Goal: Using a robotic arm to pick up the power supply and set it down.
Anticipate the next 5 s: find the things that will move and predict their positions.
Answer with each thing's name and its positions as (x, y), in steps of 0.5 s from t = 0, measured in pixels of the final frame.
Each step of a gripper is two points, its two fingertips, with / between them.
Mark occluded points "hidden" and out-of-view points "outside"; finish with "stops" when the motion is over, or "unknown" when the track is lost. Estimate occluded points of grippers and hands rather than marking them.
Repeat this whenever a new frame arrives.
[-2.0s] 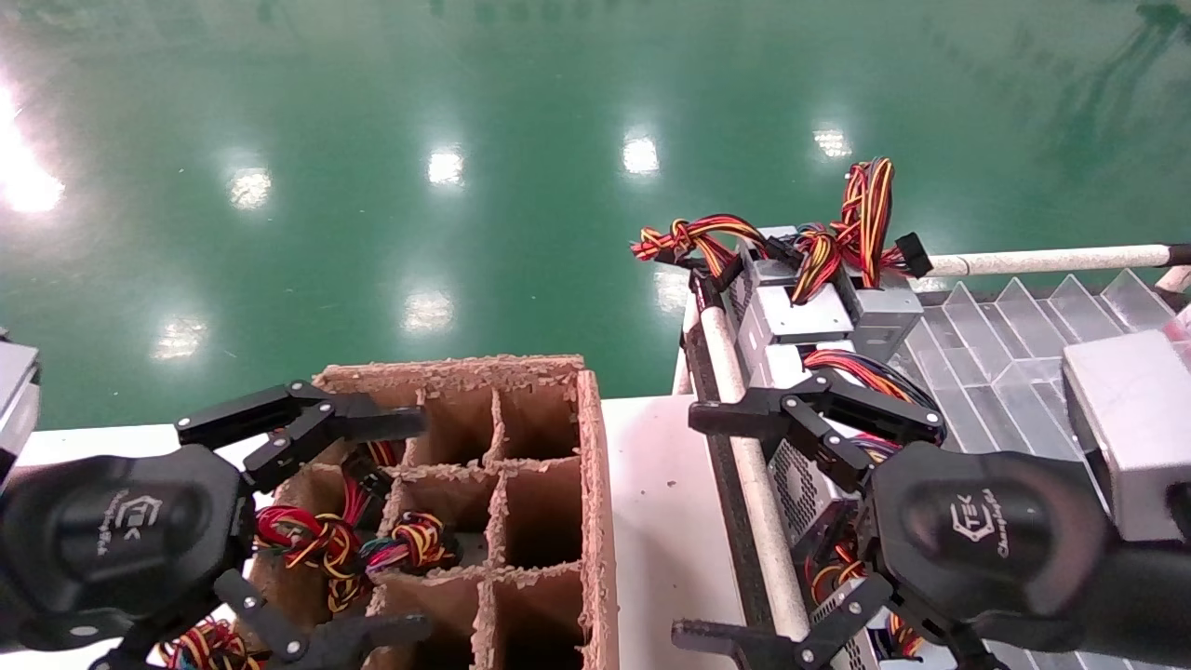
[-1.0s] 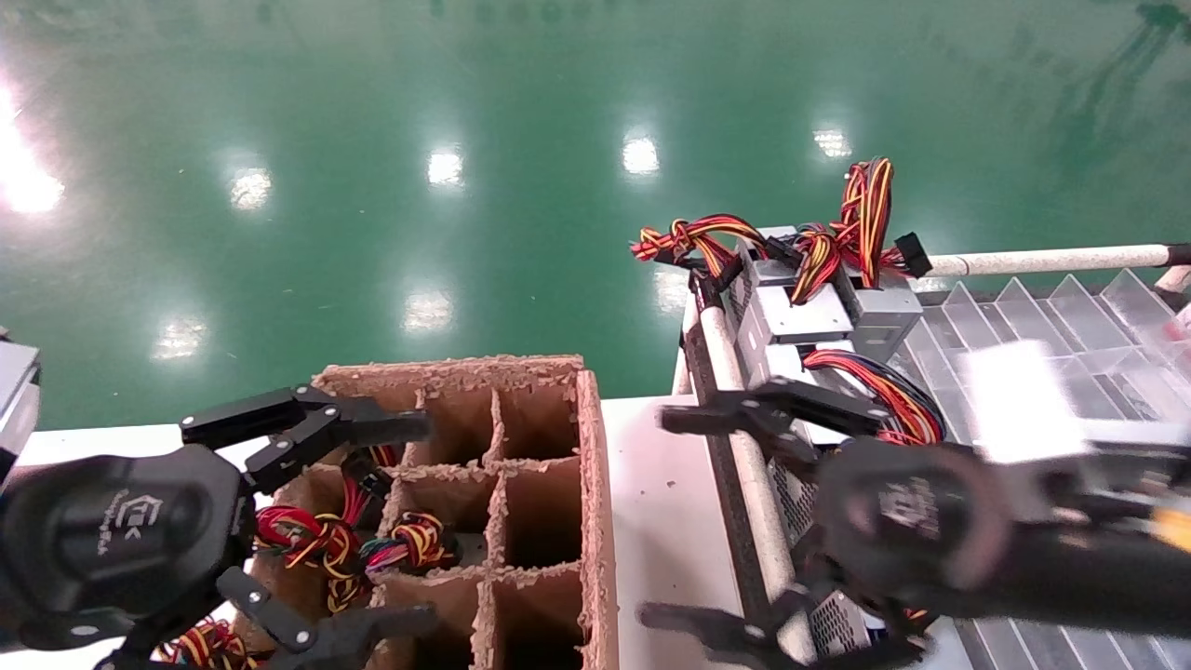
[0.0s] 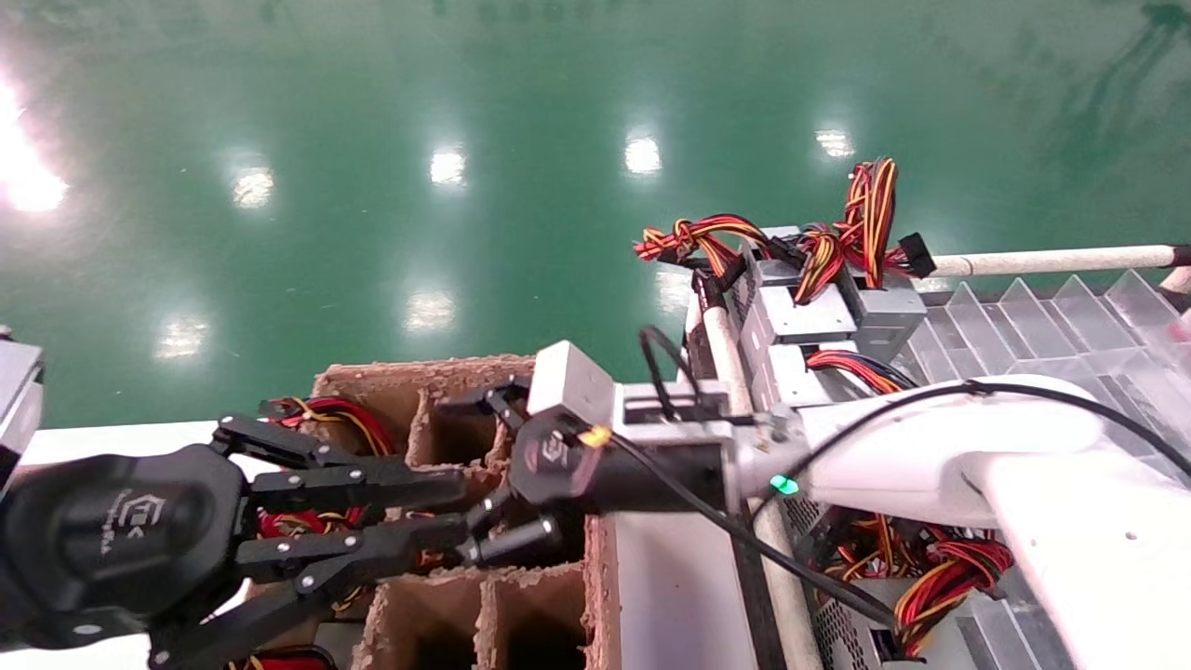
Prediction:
grey power supply with coloured cables: (435, 558) (435, 560) (432, 564) (432, 562) (437, 562) (437, 559) (433, 547) (428, 535) (424, 499) (447, 358) (611, 221)
robot's right gripper: (430, 517)/(456, 421) (409, 540)/(435, 446) (391, 563)/(419, 466) (389, 579)/(416, 480) (399, 588)/(425, 492) (395, 576)/(418, 493) (386, 548)/(401, 499) (379, 514)/(386, 492) (354, 419)/(362, 397) (381, 200)/(390, 177) outside

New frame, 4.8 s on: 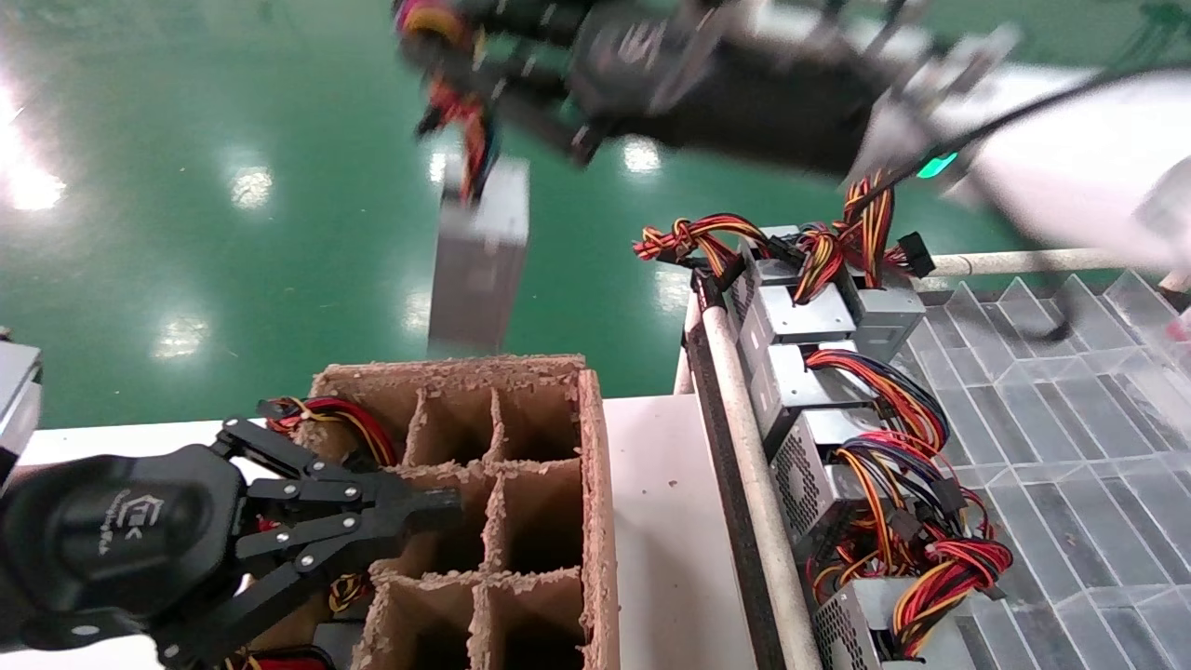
grey power supply with coloured cables: (476, 234) (765, 205) (891, 283) (987, 352) (960, 383) (930, 369) (907, 357) (901, 353) (898, 349) (904, 348) (918, 345)
robot's right gripper: (474, 63)/(482, 39) outside (1096, 86)/(1107, 70) (1051, 217)/(1059, 202) (1024, 236)/(1032, 222) (953, 230)/(959, 216) (895, 236)/(900, 223) (891, 225)/(896, 212) (891, 208)/(897, 196) (914, 189)/(921, 177) (963, 180)/(971, 169)

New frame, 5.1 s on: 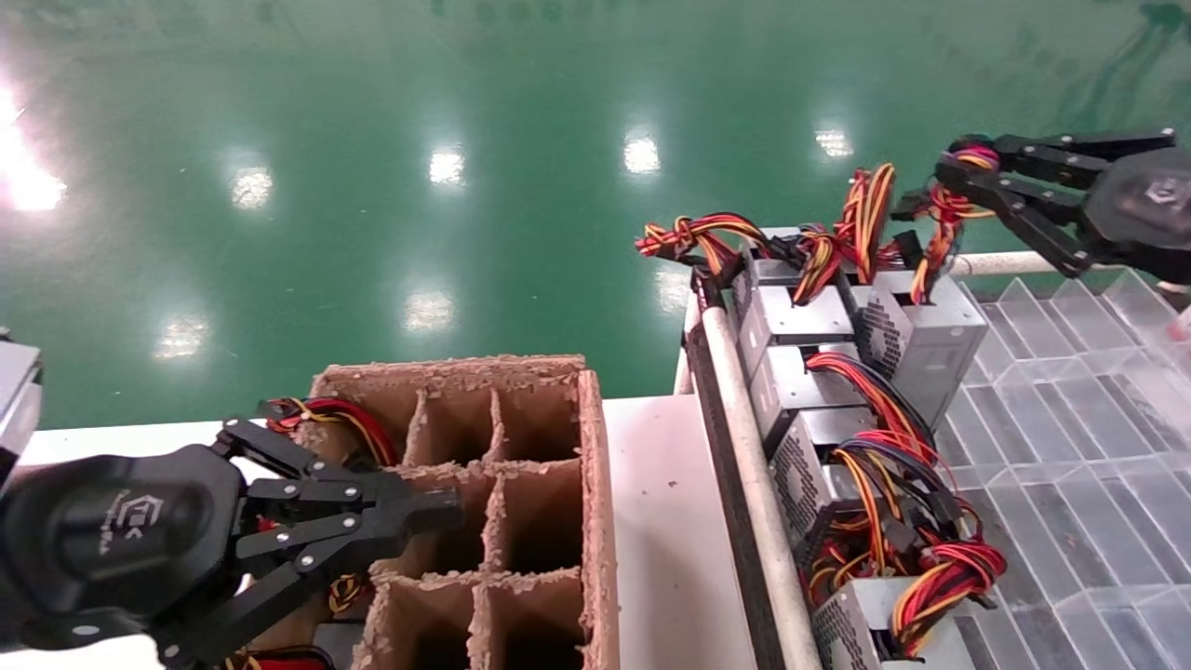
grey power supply with coloured cables: (921, 344) (960, 349) (1006, 365) (1000, 365) (984, 369) (970, 375) (958, 381) stops
robot's left gripper: (430, 518)/(430, 510) (430, 518)/(430, 510) (430, 518)/(430, 510) (430, 518)/(430, 510) (430, 518)/(430, 510) (430, 518)/(430, 510) (430, 518)/(430, 510) (430, 518)/(430, 510) (430, 518)/(430, 510) (429, 533)/(428, 496) (419, 572)/(416, 466)
robot's right gripper: (975, 181)/(983, 170) (1058, 196)/(1067, 185) (1152, 207)/(1163, 196) (1104, 222)/(1114, 212) (1089, 226)/(1098, 215) (1028, 262)/(1035, 252) (999, 274)/(1006, 261) (989, 231)/(1006, 200) (910, 251)/(940, 180) (825, 335)/(852, 238) (768, 422)/(786, 308)

